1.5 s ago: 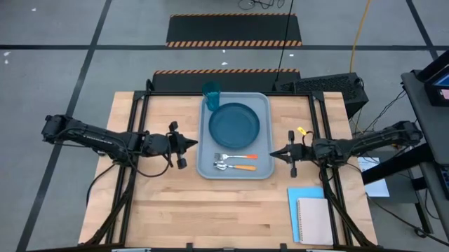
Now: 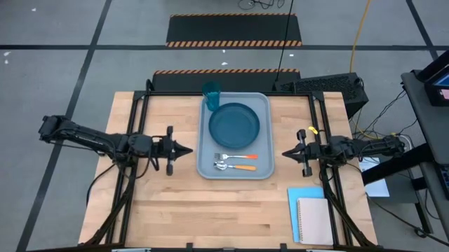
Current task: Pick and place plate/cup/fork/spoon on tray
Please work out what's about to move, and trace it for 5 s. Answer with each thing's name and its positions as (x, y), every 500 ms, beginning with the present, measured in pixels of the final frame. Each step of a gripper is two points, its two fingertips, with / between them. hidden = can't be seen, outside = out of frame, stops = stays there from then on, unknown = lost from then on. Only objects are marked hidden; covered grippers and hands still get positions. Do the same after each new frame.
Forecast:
robot's left gripper: (193, 151)/(193, 151) (190, 152)/(190, 153) (184, 153)/(184, 154) (184, 154)/(184, 154) (182, 152)/(182, 152) (178, 145)/(178, 145) stops

